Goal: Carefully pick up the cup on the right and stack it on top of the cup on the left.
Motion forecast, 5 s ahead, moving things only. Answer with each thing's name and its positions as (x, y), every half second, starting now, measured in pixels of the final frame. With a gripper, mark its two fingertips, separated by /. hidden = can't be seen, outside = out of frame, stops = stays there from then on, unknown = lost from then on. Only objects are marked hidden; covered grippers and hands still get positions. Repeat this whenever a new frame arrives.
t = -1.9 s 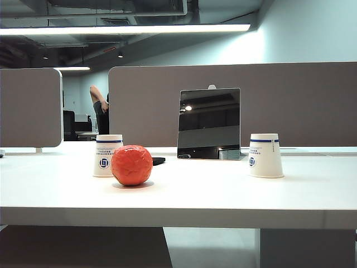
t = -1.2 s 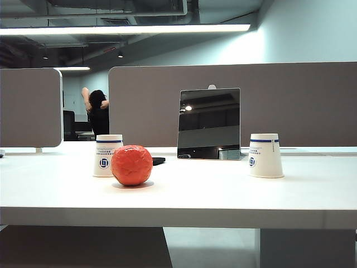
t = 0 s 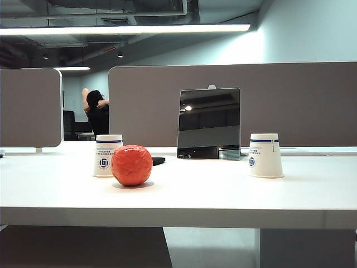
robot's right gripper: outside outside outside outside outside outside outside outside outside outside/(329, 1) (292, 42)/(318, 47)

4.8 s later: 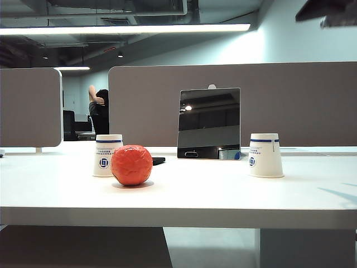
robot's right gripper: (298, 21)/(322, 27) (284, 68)/(309, 73) (269, 110)/(298, 115) (264, 122)/(292, 124) (259, 117)/(287, 120) (246, 129)/(273, 131) (248, 129)/(275, 130) (247, 122)/(275, 123) (249, 124)/(278, 125) (249, 134)/(279, 135) (251, 137)/(279, 138)

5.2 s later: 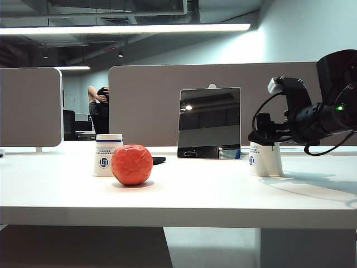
white paper cup with blue logo: (265, 155) (267, 155) (269, 155) (269, 155) (265, 153) (233, 132) (199, 109) (162, 97) (125, 101) (113, 106) (110, 114)
robot's right gripper: (251, 138)/(278, 138) (254, 140)/(280, 140) (256, 140)/(278, 140) (257, 140)/(276, 140) (252, 137)/(271, 137) (232, 120)/(249, 121) (188, 90)/(205, 92) (159, 69)/(176, 73) (116, 83)/(134, 87) (104, 87)/(123, 91) (100, 98)/(120, 102)

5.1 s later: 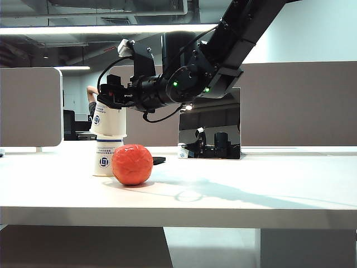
white paper cup with blue logo: (110, 116) (113, 123) (111, 145) (110, 152) stops
robot's right gripper: (100, 100)/(120, 103) (104, 101)/(124, 104) (105, 121)/(124, 123) (90, 113)/(114, 117) (101, 73)/(124, 79) (160, 35)/(178, 41) (196, 3)/(216, 7) outside outside outside outside

